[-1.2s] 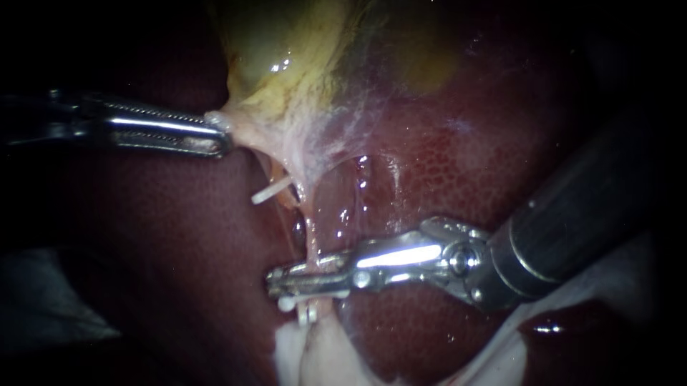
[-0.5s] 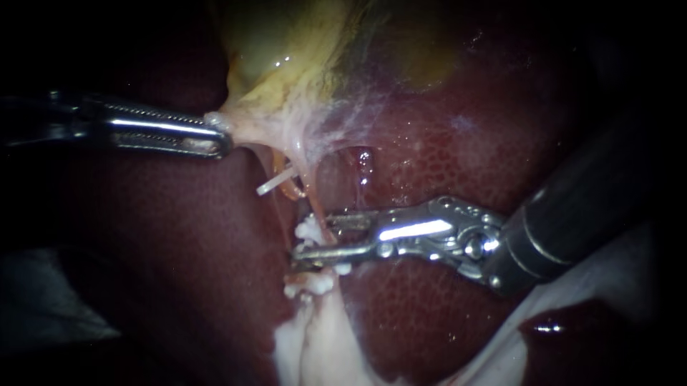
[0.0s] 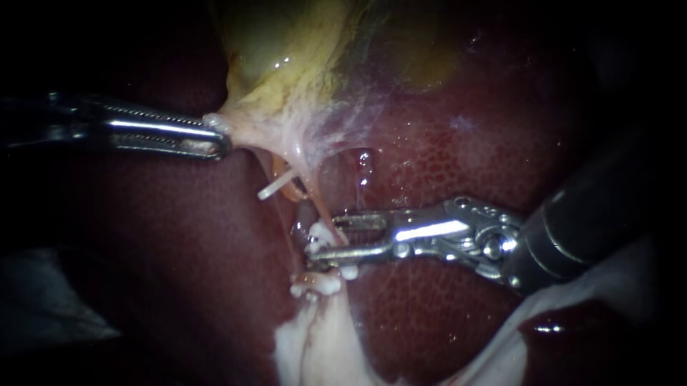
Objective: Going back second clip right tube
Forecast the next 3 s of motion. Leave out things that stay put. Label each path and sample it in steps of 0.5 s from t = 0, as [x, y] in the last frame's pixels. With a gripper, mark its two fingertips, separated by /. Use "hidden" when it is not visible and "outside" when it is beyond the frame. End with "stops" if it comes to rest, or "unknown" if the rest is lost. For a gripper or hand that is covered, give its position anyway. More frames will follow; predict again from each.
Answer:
white surgical clip: [326, 243] [318, 272] [320, 238] [311, 250] [317, 252] [323, 253] [330, 255]
left gripper: [228, 135]/[222, 153] [228, 135]/[222, 154] [230, 137]/[223, 155] [230, 137]/[223, 155] [242, 141]/[237, 158] [255, 144]/[250, 161] [267, 148]/[263, 164]
right gripper: [311, 223]/[305, 259] [287, 264]/[278, 316] [292, 225]/[279, 276] [297, 232]/[284, 273] [340, 216]/[331, 266] [383, 199]/[378, 258] [425, 183]/[424, 251]

